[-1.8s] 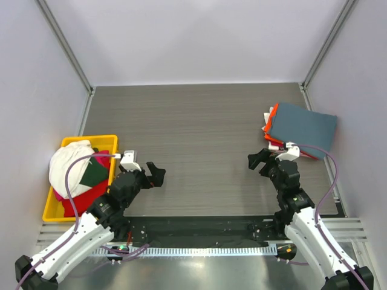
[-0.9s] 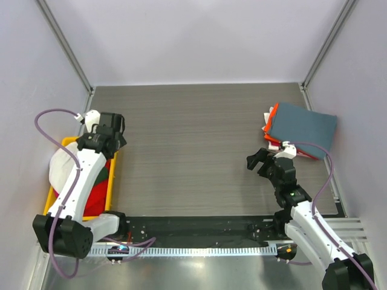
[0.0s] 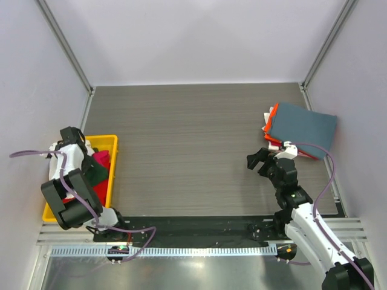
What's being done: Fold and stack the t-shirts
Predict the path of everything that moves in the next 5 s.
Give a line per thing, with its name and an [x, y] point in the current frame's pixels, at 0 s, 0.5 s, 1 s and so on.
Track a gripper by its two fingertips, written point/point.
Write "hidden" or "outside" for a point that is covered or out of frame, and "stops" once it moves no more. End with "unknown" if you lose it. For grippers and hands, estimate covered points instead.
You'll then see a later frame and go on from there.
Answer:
white and green t-shirt: [76, 169] [74, 164] [115, 131] [178, 112] [215, 174] [216, 176] [216, 176] [216, 176] [203, 165] stops
robot's left gripper: [81, 179]/[86, 170] [81, 166]/[81, 166] [97, 123]/[97, 123] [183, 99]/[183, 99] [164, 174]/[180, 168] [182, 170]/[199, 174] [220, 159]/[235, 169] [217, 162]/[217, 162] [147, 143]/[160, 135] [179, 145]/[194, 145] [176, 147]/[191, 148]
robot's right gripper: [248, 156]/[265, 162] [248, 156]/[265, 161] [248, 156]/[265, 162] [248, 156]/[265, 162] [248, 157]/[264, 162] [248, 160]/[260, 164] [254, 155]/[265, 159] [256, 156]/[268, 161] [243, 163]/[252, 166] [233, 159]/[240, 161] [216, 154]/[222, 153]

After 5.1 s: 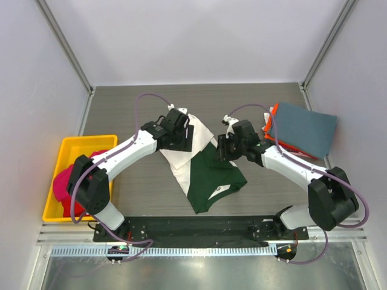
white and green t-shirt: [201, 163] [201, 163] [201, 163] [201, 163] [201, 163] [202, 162] [202, 151] [196, 133] [212, 161] [219, 167] [226, 174]
robot's left gripper: [176, 147]/[190, 149] [176, 153]/[190, 154] [179, 151]/[193, 152] [182, 150]/[195, 152] [189, 148]/[201, 152] [186, 140]/[187, 140] [142, 114]/[142, 114] [112, 113]/[112, 113] [134, 156]/[150, 147] [181, 181]/[195, 183] [194, 194]/[203, 196]
robot's right gripper: [214, 157]/[221, 156] [215, 161]/[223, 159] [213, 162]/[217, 160] [222, 152]/[222, 152] [230, 160]/[230, 160] [243, 155]/[243, 155] [262, 134]/[262, 134] [287, 94]/[287, 94] [276, 135]/[276, 135] [273, 157]/[273, 157] [275, 160]/[275, 160]

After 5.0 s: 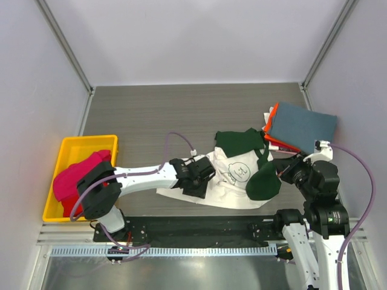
white and green t-shirt: [227, 174] [227, 174] [225, 174] [217, 169] [211, 162] [210, 161] [210, 161] [210, 160] [209, 160] [211, 149] [219, 117]
robot's left gripper: [195, 195]/[203, 196] [197, 197]/[202, 198] [200, 190]/[200, 190] [172, 123]/[172, 123] [144, 113]/[152, 106] [152, 145]/[162, 141] [157, 152]/[164, 150] [162, 151]/[162, 151] [155, 144]/[155, 144] [135, 131]/[135, 131] [118, 102]/[118, 102]
robot's right gripper: [275, 160]/[275, 160] [274, 161]/[274, 161] [274, 162]/[274, 162] [272, 161]/[272, 161] [283, 155]/[283, 155] [280, 159]/[280, 159] [276, 159]/[276, 159] [275, 160]/[275, 160] [273, 154]/[273, 154] [284, 105]/[284, 105] [309, 62]/[309, 62]

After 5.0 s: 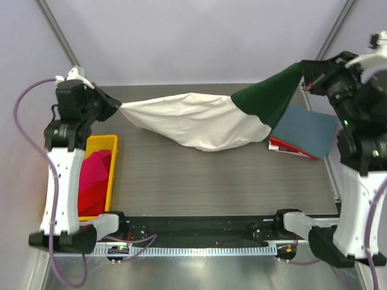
white and green t-shirt: [218, 115] [233, 149] [219, 161] [212, 103] [205, 61] [200, 100] [195, 127] [195, 127] [194, 125] stops
robot's left gripper: [120, 102]/[120, 102] [82, 104]/[82, 104] [115, 100]/[115, 100] [99, 39]/[99, 39] [109, 65]/[109, 65] [127, 136]/[127, 136] [127, 162]/[127, 162] [125, 164]/[125, 164] [123, 155]/[123, 155] [123, 147]/[123, 147] [124, 140]/[124, 140]
robot's right gripper: [304, 61]/[304, 61] outside [297, 43]/[297, 43] outside [296, 32]/[296, 32] [269, 122]/[269, 122] [266, 151]/[266, 151] [273, 138]/[273, 138] [269, 117]/[269, 117] [264, 105]/[264, 105] [260, 97]/[260, 97]

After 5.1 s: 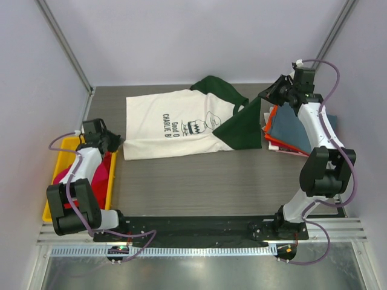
robot's left gripper: [123, 140]/[123, 140] [122, 136]/[122, 136] [124, 132]/[124, 132] [125, 134]/[127, 128] [127, 129]/[134, 118] [126, 164]/[130, 153] [127, 166]/[129, 155] [127, 164]/[129, 154] [133, 165]/[136, 156] [133, 161]/[136, 153] [134, 154]/[134, 154]
robot's right gripper: [260, 95]/[260, 95] [259, 85]/[259, 85] [257, 85]/[257, 85] [247, 81]/[256, 89] [247, 107]/[256, 116] [254, 142]/[260, 149] [254, 140]/[258, 146] [258, 138]/[258, 138] [267, 156]/[267, 156] stops

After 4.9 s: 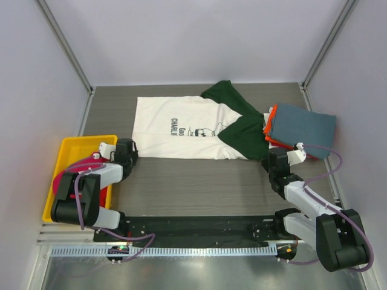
white and green t-shirt: [200, 126] [200, 124] [198, 131] [201, 127] [202, 130] [204, 144] [198, 92] [201, 81] [202, 105] [201, 133] [202, 149]
robot's left gripper: [134, 154]/[134, 154] [128, 143]/[128, 143] [125, 156]/[125, 156] [116, 133]/[116, 133] [75, 109]/[75, 109] [82, 106]/[82, 106] [91, 67]/[91, 67] [103, 54]/[103, 54] [119, 123]/[119, 123] [123, 160]/[123, 160] [127, 183]/[128, 178]
robot's right gripper: [267, 157]/[267, 157] [270, 150]/[270, 150] [272, 160]/[272, 160] [281, 130]/[281, 130] [329, 95]/[329, 95] [328, 87]/[328, 87] [294, 43]/[294, 43] [287, 43]/[287, 43] [277, 116]/[277, 116] [273, 158]/[273, 158] [273, 177]/[276, 184]

